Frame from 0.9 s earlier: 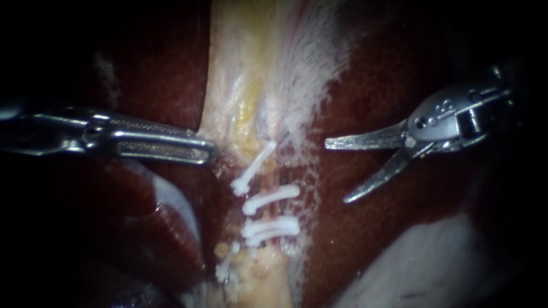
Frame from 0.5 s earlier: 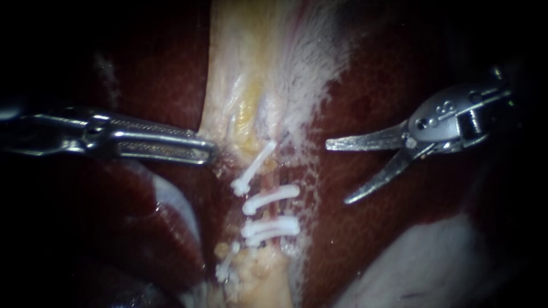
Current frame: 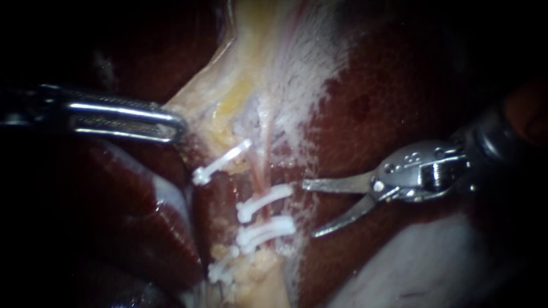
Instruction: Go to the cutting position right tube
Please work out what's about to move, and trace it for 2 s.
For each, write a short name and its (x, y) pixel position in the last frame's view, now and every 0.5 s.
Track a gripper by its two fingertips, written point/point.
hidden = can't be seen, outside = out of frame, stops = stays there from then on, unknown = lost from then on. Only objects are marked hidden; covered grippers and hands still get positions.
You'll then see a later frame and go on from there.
yellowish gallbladder tissue: (235, 92) (227, 97) stops
white surgical clip: (221, 163) (211, 169) stops
white surgical clip: (264, 201) (256, 210) stops
pair of white surgical clips: (265, 233) (258, 241) stops
left gripper: (184, 123)/(181, 136) (170, 128)/(167, 141) (165, 130)/(161, 143) (167, 131)/(164, 144) (170, 132)/(165, 145)
right gripper: (302, 184)/(313, 235) (286, 202)/(294, 246) (268, 216)/(275, 244) (253, 226)/(256, 238) (244, 233)/(246, 237)

